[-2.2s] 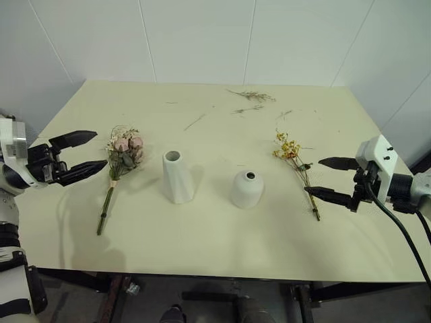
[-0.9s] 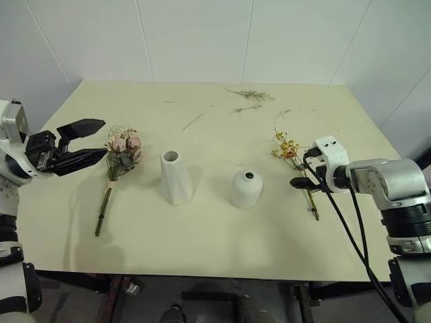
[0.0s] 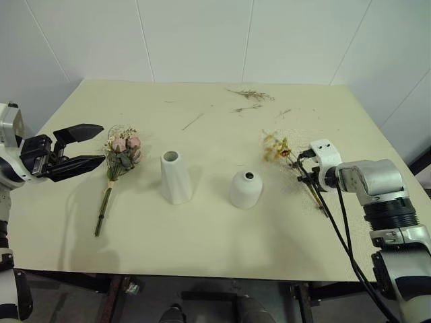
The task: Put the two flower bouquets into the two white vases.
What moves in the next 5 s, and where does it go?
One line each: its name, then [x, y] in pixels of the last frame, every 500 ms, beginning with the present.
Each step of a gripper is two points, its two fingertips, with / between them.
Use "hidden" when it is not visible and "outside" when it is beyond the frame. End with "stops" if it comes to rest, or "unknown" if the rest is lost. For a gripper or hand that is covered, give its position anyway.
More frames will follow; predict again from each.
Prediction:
yellow flower bouquet: [294, 168] [265, 75] [249, 76] [242, 78] [244, 88] [240, 104] [234, 118] [228, 130] stops
left gripper: [104, 129]/[106, 157] [108, 122]/[110, 151] [111, 122]/[113, 151] [112, 122]/[114, 150] [112, 121]/[114, 149] [111, 121]/[113, 149] [112, 121]/[114, 149] [112, 121]/[114, 149] [113, 122]/[116, 150] [94, 125]/[110, 146] [97, 155]/[112, 164]
right gripper: [300, 177]/[298, 179] [271, 110]/[268, 113] [253, 118]/[250, 121] [244, 124]/[241, 127] [247, 129]/[244, 132] [245, 138]/[242, 141] [244, 145]/[239, 149] [248, 147]/[236, 157] [257, 157]/[240, 180] [270, 161]/[257, 189] [275, 159]/[269, 189]

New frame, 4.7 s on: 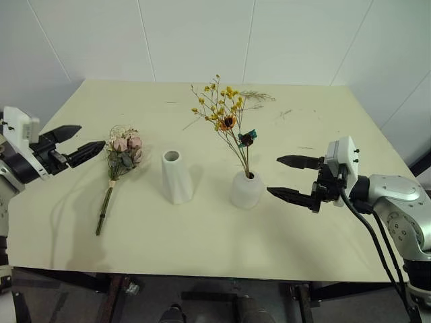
pink rose bouquet: [119, 170] [119, 170] [119, 170] [119, 169] [115, 134] [109, 81] [102, 28] [136, 30] [149, 42] [163, 59] [171, 69]
left gripper: [82, 127]/[106, 143] [108, 174]/[116, 178] [114, 190]/[118, 192] [114, 191]/[117, 189] [120, 159]/[122, 158] [126, 112]/[129, 112] [133, 64]/[136, 66] [161, 82]/[164, 85] [169, 97]/[171, 100] [178, 112]/[181, 116] [181, 120]/[183, 124]

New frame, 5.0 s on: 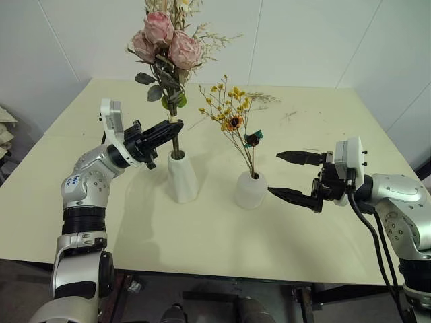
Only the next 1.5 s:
pink rose bouquet: [171, 69] [182, 104] stops
left gripper: [181, 120]/[183, 124] [176, 131]/[189, 145] [158, 142]/[166, 164] [110, 133]/[116, 164]
right gripper: [276, 155]/[267, 188] [275, 156]/[267, 190] [275, 157]/[267, 190] [299, 157]/[290, 186]

